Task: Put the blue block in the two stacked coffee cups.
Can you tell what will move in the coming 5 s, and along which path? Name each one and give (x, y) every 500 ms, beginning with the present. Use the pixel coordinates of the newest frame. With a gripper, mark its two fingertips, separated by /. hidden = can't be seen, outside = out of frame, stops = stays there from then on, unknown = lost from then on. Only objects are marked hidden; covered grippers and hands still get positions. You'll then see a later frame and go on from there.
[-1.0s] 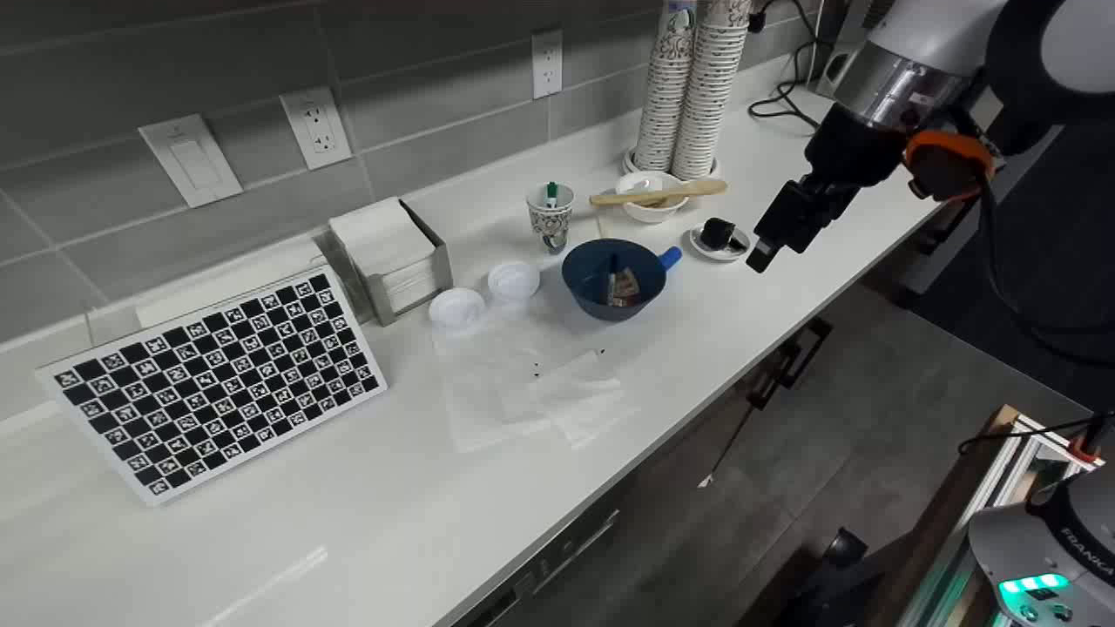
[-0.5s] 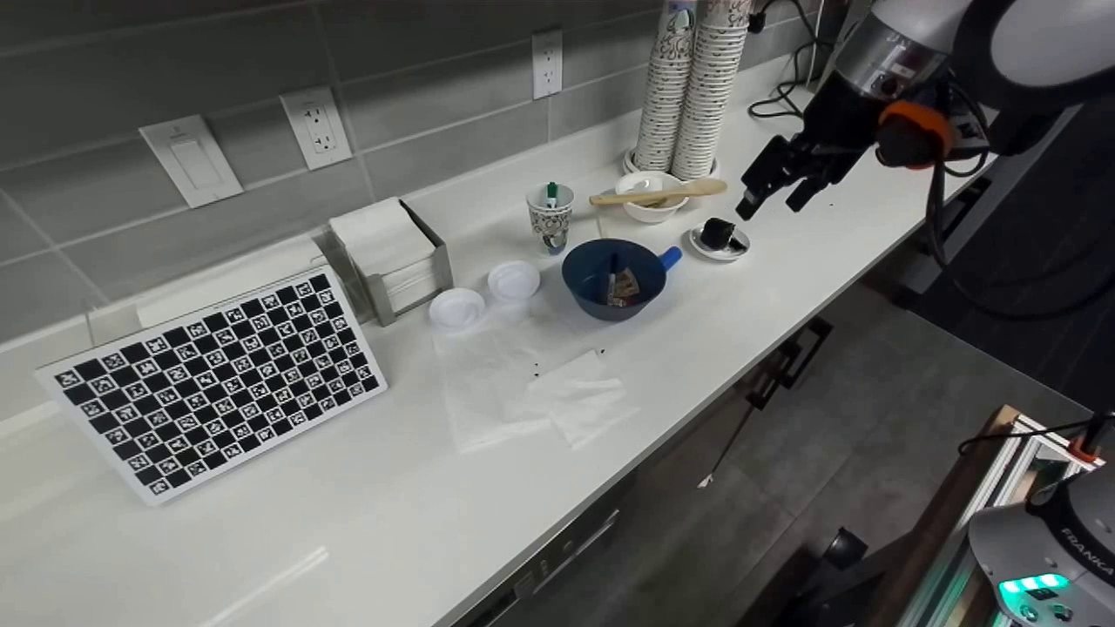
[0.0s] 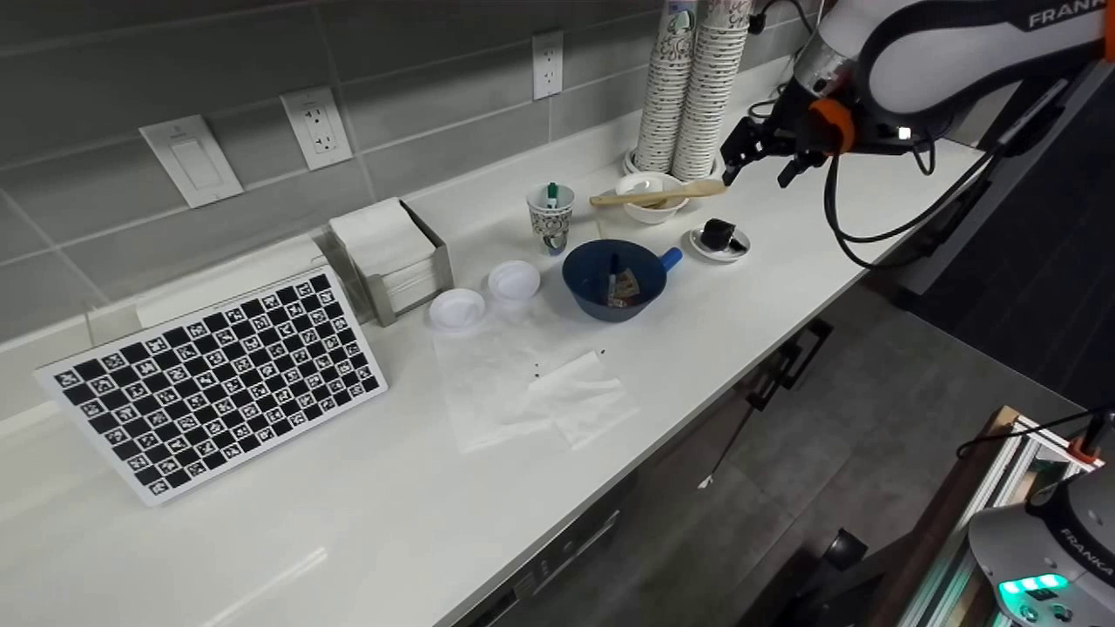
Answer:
blue cylindrical block: (667, 260) (667, 260) (667, 260) (667, 260) (667, 260) (667, 260) (667, 260) (667, 258) (658, 232) (630, 203) (599, 173)
gripper: (779, 181)/(728, 179) (781, 183)/(728, 178) (759, 227)/(708, 216) (719, 259)/(672, 245) (702, 257)/(658, 239) (699, 261)/(658, 242) (687, 267)/(655, 251) (679, 264)/(664, 257) (668, 239)/(654, 231) (635, 185)/(621, 175) (604, 167)/(588, 160)

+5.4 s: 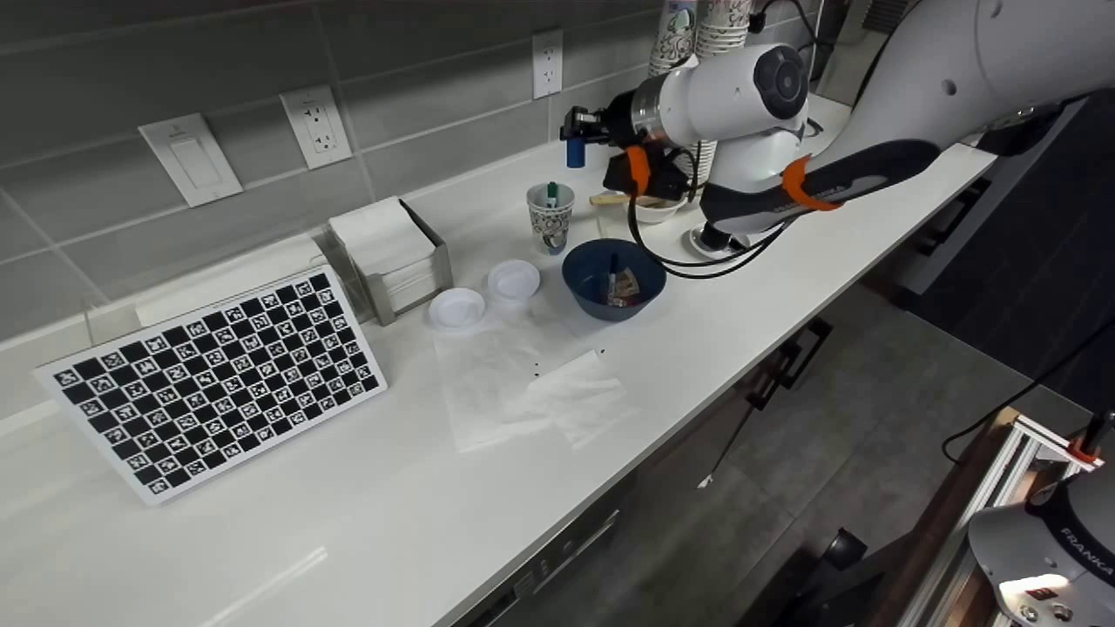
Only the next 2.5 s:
gripper: (576, 139)/(560, 135) (577, 172)/(556, 171) (589, 177)/(547, 170) (667, 118)/(621, 100) (720, 153)/(667, 134) (737, 170)/(692, 123)

